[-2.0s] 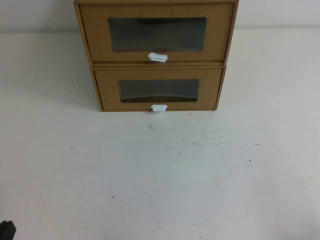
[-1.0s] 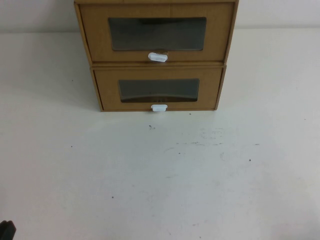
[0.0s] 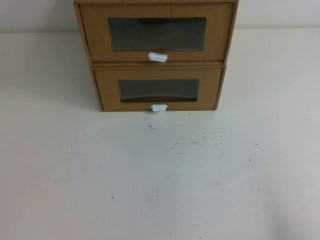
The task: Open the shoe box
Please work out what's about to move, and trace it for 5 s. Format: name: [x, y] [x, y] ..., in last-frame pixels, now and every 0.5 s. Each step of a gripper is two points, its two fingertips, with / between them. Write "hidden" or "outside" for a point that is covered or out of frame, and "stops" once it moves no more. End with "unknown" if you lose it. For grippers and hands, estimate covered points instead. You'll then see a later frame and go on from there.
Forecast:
robot's left gripper: outside [10, 163]/[10, 163] [85, 36]/[86, 36] outside outside outside outside outside outside stops
robot's right gripper: outside outside outside outside outside outside outside [268, 105]/[268, 105] [182, 114]/[182, 114] [196, 64]/[196, 64] [257, 91]/[257, 91]

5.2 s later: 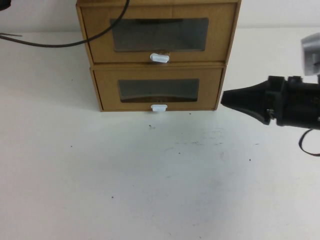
robot's right gripper: [228, 98]/[228, 98] [173, 89]/[178, 98] [166, 74]/[171, 81] [142, 81]/[143, 82] [172, 97]/[172, 97] [162, 110]/[162, 110] [145, 105]/[145, 105] [158, 85]/[160, 86] [167, 83]/[168, 84] [168, 64]/[174, 70] [160, 72]/[161, 72]

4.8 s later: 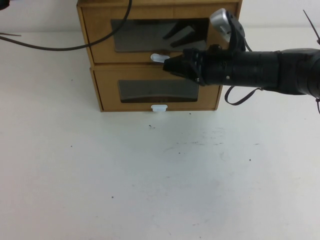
robot's right gripper: [167, 65]/[172, 69] [141, 97]/[141, 97] [181, 40]/[181, 40] [209, 58]/[209, 58] [155, 51]/[155, 51] [160, 42]/[160, 42] [168, 51]/[168, 51] [169, 51]/[169, 51] [169, 51]/[169, 51] [169, 51]/[169, 51] [167, 53]/[167, 53]

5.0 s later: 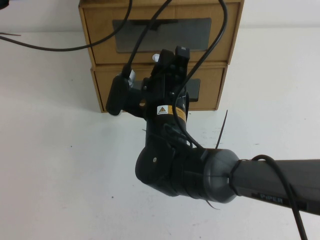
brown cardboard shoebox with window drawer: [161, 33] [161, 33] [161, 33] [162, 33] [163, 33] [163, 33] [163, 33] [163, 33] [164, 33] [165, 36] [168, 40]
robot's right gripper: [167, 53]/[167, 53] [152, 52]/[152, 52] [161, 50]/[161, 50] [167, 67]/[168, 59] [162, 65]/[163, 54] [159, 67]/[160, 56] [165, 61]/[166, 50] [161, 60]/[162, 58] [163, 60]/[163, 59] [164, 65]/[165, 64] [166, 74]/[166, 73]

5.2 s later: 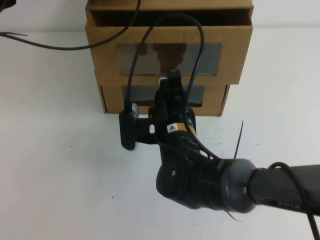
brown cardboard shoebox with window drawer: [169, 42] [171, 51] [171, 59] [172, 64] [173, 67] [176, 69] [175, 68] [177, 67] stops
brown cardboard shoebox with window drawer: [163, 93] [166, 96] [168, 101] [170, 105] [171, 109] [173, 114] [174, 114] [175, 113] stops
robot's right gripper: [167, 84]/[167, 83] [164, 104]/[164, 103] [160, 118]/[160, 117] [156, 129]/[156, 128] [156, 131]/[156, 130] [155, 140]/[155, 139] [145, 182]/[145, 182] [148, 170]/[150, 152] [159, 135]/[161, 123] [156, 130]/[157, 121] [156, 125]/[156, 124]

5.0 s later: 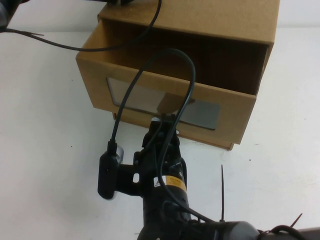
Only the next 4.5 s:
brown cardboard shoebox with window drawer: [178, 65] [176, 71] [174, 74] stops
robot's right gripper: [156, 125]/[157, 124] [148, 145]/[148, 144] [141, 164]/[141, 164] [141, 176]/[141, 175] [150, 161]/[150, 161] [223, 108]/[223, 108] [292, 52]/[292, 52] [310, 32]/[310, 32] [268, 57]/[268, 57] [290, 48]/[290, 48]

